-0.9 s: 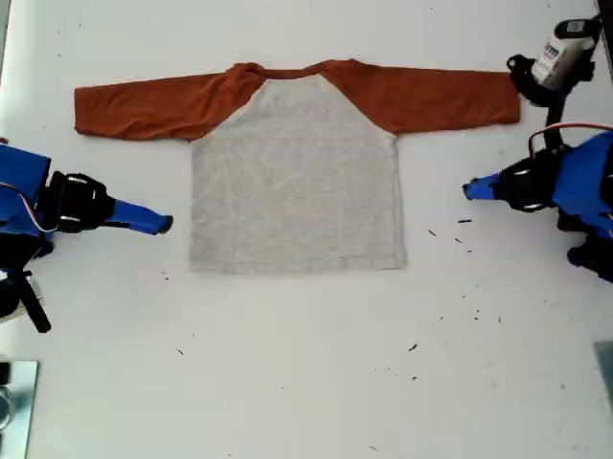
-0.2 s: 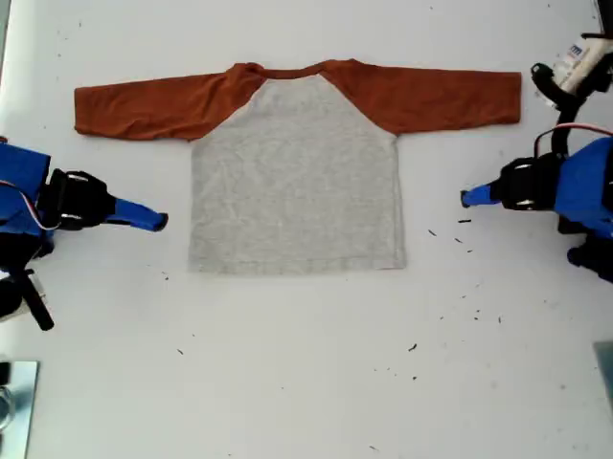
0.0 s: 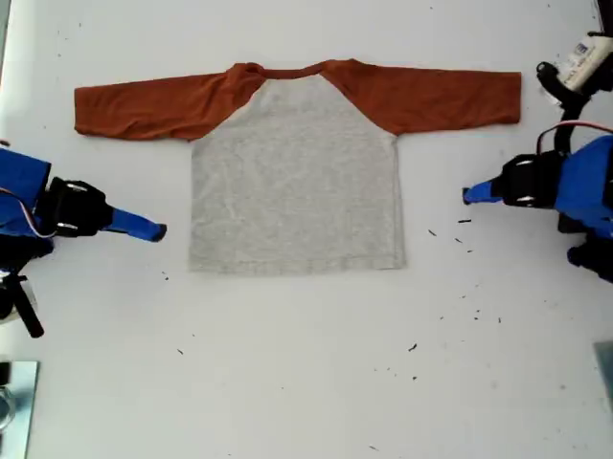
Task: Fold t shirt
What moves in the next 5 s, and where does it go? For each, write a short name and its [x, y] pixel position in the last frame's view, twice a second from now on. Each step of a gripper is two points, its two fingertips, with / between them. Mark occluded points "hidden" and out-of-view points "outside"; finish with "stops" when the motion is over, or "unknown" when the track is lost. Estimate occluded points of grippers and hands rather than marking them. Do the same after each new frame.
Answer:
gray shirt with rust sleeves: [298, 157] [298, 157] [298, 157] [312, 153] [298, 159] [286, 164] stops
robot's left gripper: [158, 239]/[159, 239] [157, 242]/[157, 242] [157, 242]/[157, 242] [157, 242]/[157, 242] [157, 242]/[157, 242] [157, 241]/[157, 241] [159, 237]/[159, 237] [150, 183]/[150, 183] [102, 93]/[125, 73] [87, 113]/[105, 91] [94, 102]/[97, 99]
robot's right gripper: [475, 195]/[472, 195] [538, 64]/[517, 65] [552, 61]/[514, 64] [532, 71]/[526, 72] [449, 53]/[445, 55] [372, 117]/[356, 127] [481, 166]/[477, 167] [483, 178]/[479, 179] [478, 176]/[475, 177] stops

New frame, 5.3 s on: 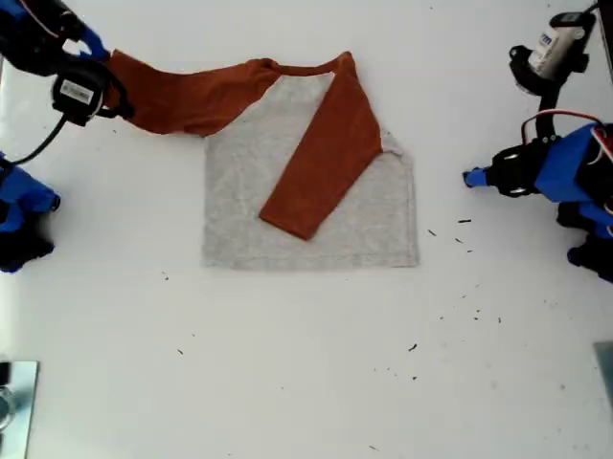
gray shirt with rust sleeves: [285, 162] [309, 171] [310, 172] [310, 172] [310, 172] [310, 172] [312, 171] [318, 203] [314, 186] [307, 143] [306, 134]
robot's left gripper: [111, 61]/[111, 61] [320, 128]/[335, 124] [203, 91]/[211, 87] [153, 180]/[153, 180] [177, 208]/[202, 207] [199, 233]/[226, 235] [215, 238]/[227, 239] [225, 263]/[225, 263] [225, 224]/[225, 224] [173, 114]/[191, 101] [170, 205]/[171, 204]
robot's right gripper: [475, 177]/[472, 177] [475, 177]/[472, 177] [475, 177]/[472, 177] [479, 181]/[475, 182] [445, 173]/[407, 182] [433, 216]/[398, 225] [418, 230]/[405, 233] [424, 240]/[420, 242] [402, 192]/[398, 193] [467, 120]/[430, 103] [477, 196]/[439, 190]

